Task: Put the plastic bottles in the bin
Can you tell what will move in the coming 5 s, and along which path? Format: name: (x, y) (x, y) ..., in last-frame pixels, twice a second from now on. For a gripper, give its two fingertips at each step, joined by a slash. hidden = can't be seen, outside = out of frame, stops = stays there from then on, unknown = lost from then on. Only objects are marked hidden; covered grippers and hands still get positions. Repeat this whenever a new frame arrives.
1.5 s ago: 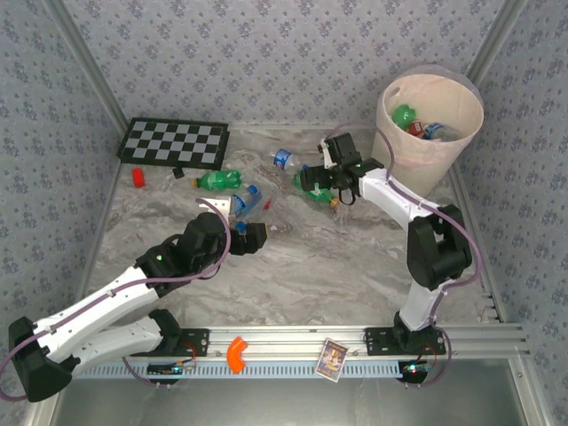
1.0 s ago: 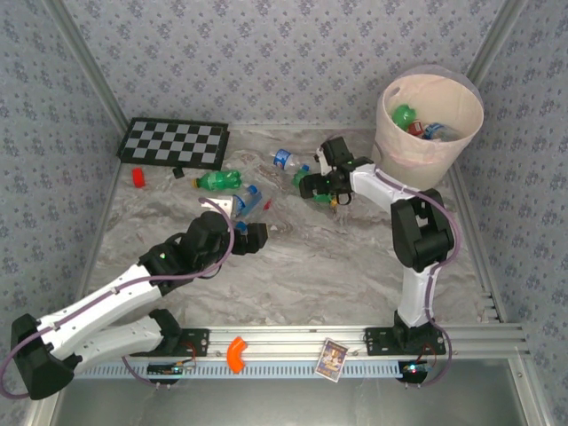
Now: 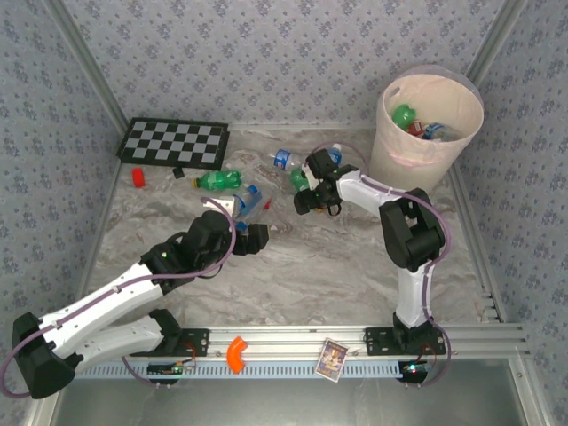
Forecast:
green bottle with yellow cap: (304, 186) (301, 187) (298, 187) (295, 187) (299, 173) (304, 158) (299, 156) (302, 153) (331, 132) (380, 106) (430, 81)
robot's left gripper: (231, 225)/(262, 227) (231, 225)/(262, 227) (231, 225)/(262, 227) (231, 225)/(262, 227) (221, 222)/(253, 223) (217, 220)/(249, 221) (221, 205)/(254, 205) (222, 202)/(256, 201) (212, 201)/(245, 200) (206, 206)/(239, 206) (206, 210)/(239, 209)
robot's right gripper: (302, 207)/(323, 201) (306, 211)/(322, 206) (308, 211)/(318, 207) (306, 210)/(314, 207) (302, 197)/(310, 194) (306, 189)/(314, 188) (298, 187)/(306, 187) (296, 186)/(303, 186) (319, 158)/(327, 160) (373, 110)/(378, 116) (397, 97)/(399, 105)

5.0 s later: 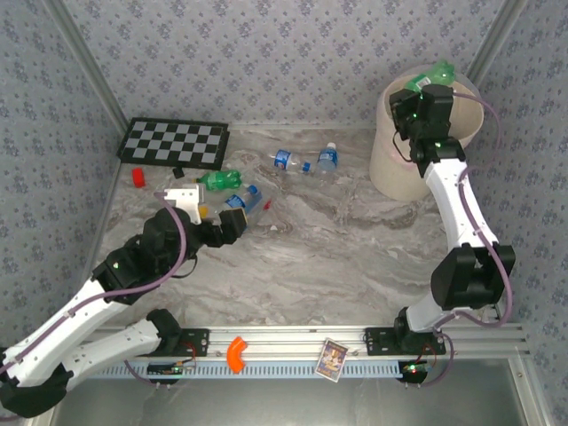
green bottle with yellow cap: (430, 81) hidden hidden (401, 114) stops
clear bottle with blue and red label: (255, 210) (255, 210) (255, 210) (255, 210) (255, 209) (256, 208) (263, 208) (272, 210) stops
robot's left gripper: (206, 210)/(239, 209) (204, 209)/(237, 210) (211, 211)/(245, 211) (214, 222)/(245, 221) (221, 229)/(244, 229) (235, 225)/(254, 226) (248, 226)/(257, 228) (263, 225)/(272, 227) (266, 228)/(275, 230) (256, 231)/(264, 235) (259, 234)/(266, 238)
robot's right gripper: (397, 97)/(399, 105) (400, 74)/(406, 106) (363, 94)/(383, 116) (314, 178)/(340, 182) (320, 192)/(346, 194) (320, 193)/(346, 195) (323, 195)/(350, 197) (323, 205)/(350, 206) (308, 201)/(334, 205) (269, 181)/(295, 185) (269, 190)/(288, 193)

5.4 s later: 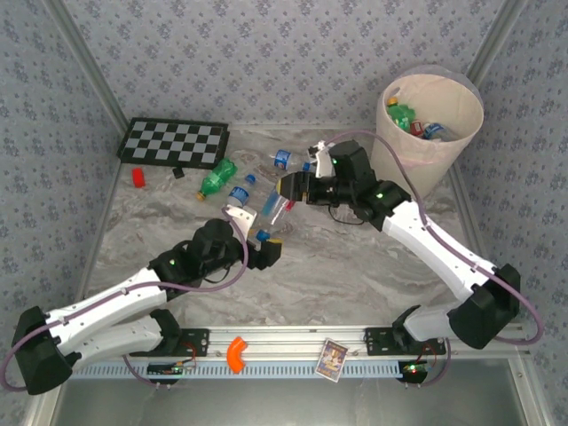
clear bottle with blue and red label: (275, 211) (341, 154) (414, 111) (435, 126) (437, 131) hidden (437, 131) stops
robot's left gripper: (255, 228)/(279, 241) (253, 217)/(282, 231) (258, 218)/(286, 231) (256, 217)/(283, 230) (255, 218)/(283, 231) (256, 221)/(285, 232) (238, 212)/(269, 214) (219, 206)/(247, 204) (219, 204)/(244, 204) (228, 204)/(247, 205) (236, 207)/(252, 208)
robot's right gripper: (280, 187)/(293, 189) (349, 134)/(365, 141) (432, 78)/(455, 87) (473, 87)/(494, 96) (454, 89)/(493, 104) (397, 109)/(438, 120) (358, 167)/(393, 172) (349, 184)/(381, 187) (346, 188)/(376, 190) (346, 188)/(376, 191) (342, 190)/(370, 193)

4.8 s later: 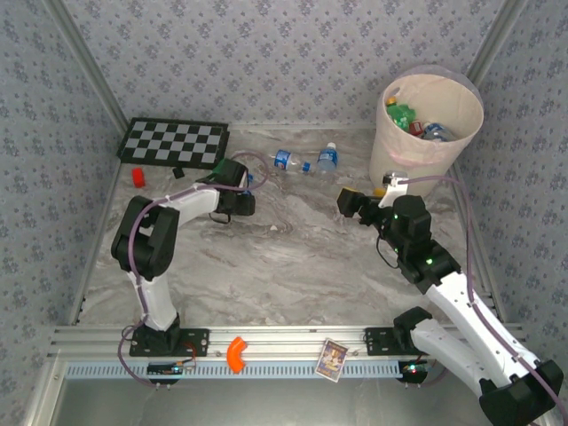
clear bottle with blue label and blue cap: (241, 194) (265, 199) (285, 204) (292, 211) (298, 211) (332, 192) (392, 136) (424, 84) (433, 112) (438, 117) (441, 120)
robot's left gripper: (231, 207)/(248, 207) (251, 204)/(268, 207) (270, 217)/(285, 225) (277, 222)/(291, 232) (275, 220)/(294, 233) (256, 214)/(285, 230) (247, 221)/(276, 235) (245, 227)/(273, 240) (243, 226)/(271, 239) (242, 229)/(270, 241) (237, 235)/(266, 244)
robot's right gripper: (344, 189)/(374, 191) (335, 190)/(363, 193) (312, 185)/(325, 188) (300, 184)/(309, 188) (301, 186)/(306, 189) (342, 171)/(348, 173) (425, 114)/(434, 119) (452, 56)/(463, 62) (443, 49)/(470, 60) (411, 58)/(450, 69) (357, 118)/(394, 124)

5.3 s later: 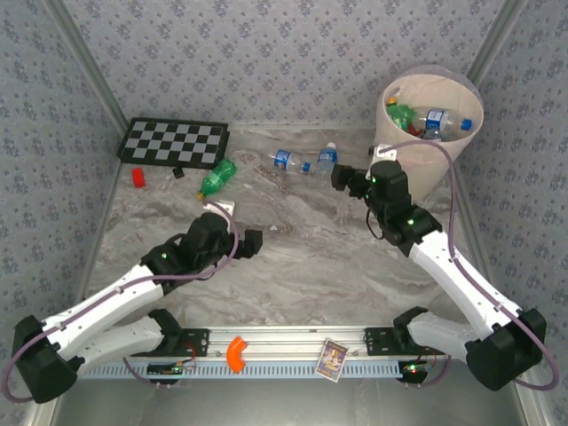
green bottle with yellow cap: (217, 178) (217, 178) (217, 178) (219, 179) (224, 181) (229, 182) (236, 186) (261, 194) (286, 203) (291, 207) (299, 202)
robot's left gripper: (224, 227)/(256, 231) (201, 213)/(232, 208) (189, 198)/(217, 189) (196, 184)/(223, 178) (214, 194)/(237, 190) (222, 198)/(237, 195) (230, 204)/(241, 202) (261, 200)/(273, 203) (278, 217)/(289, 224) (277, 220)/(288, 227) (270, 214)/(295, 230)
robot's right gripper: (341, 165)/(375, 170) (333, 189)/(363, 189) (330, 191)/(359, 190) (330, 191)/(359, 191) (329, 192)/(358, 192) (330, 193)/(359, 192) (330, 193)/(358, 194) (329, 188)/(351, 190) (298, 179)/(312, 183) (285, 184)/(296, 187) (301, 175)/(311, 178)

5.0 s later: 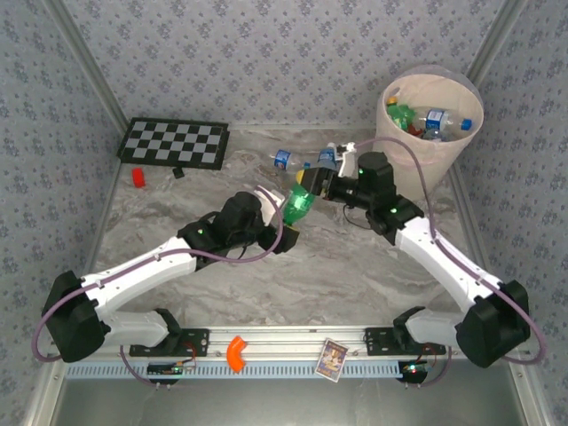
green bottle with yellow cap: (299, 202) (346, 180) hidden hidden hidden (433, 132) stops
robot's left gripper: (271, 214)/(295, 230) (252, 205)/(282, 220) (242, 216)/(272, 229) (236, 219)/(266, 231) (236, 220)/(266, 232) (236, 221)/(266, 232) (227, 223)/(258, 228) (228, 218)/(259, 222) (227, 217)/(258, 220) (223, 221)/(254, 224) (221, 223)/(251, 226)
robot's right gripper: (300, 176)/(310, 179) (354, 156)/(368, 162) (442, 89)/(458, 102) (465, 60)/(486, 70) (469, 67)/(507, 81) (432, 70)/(472, 83) (372, 117)/(408, 127) (326, 146)/(361, 148) (307, 153)/(339, 152) (316, 154)/(341, 158) (316, 167)/(336, 173)

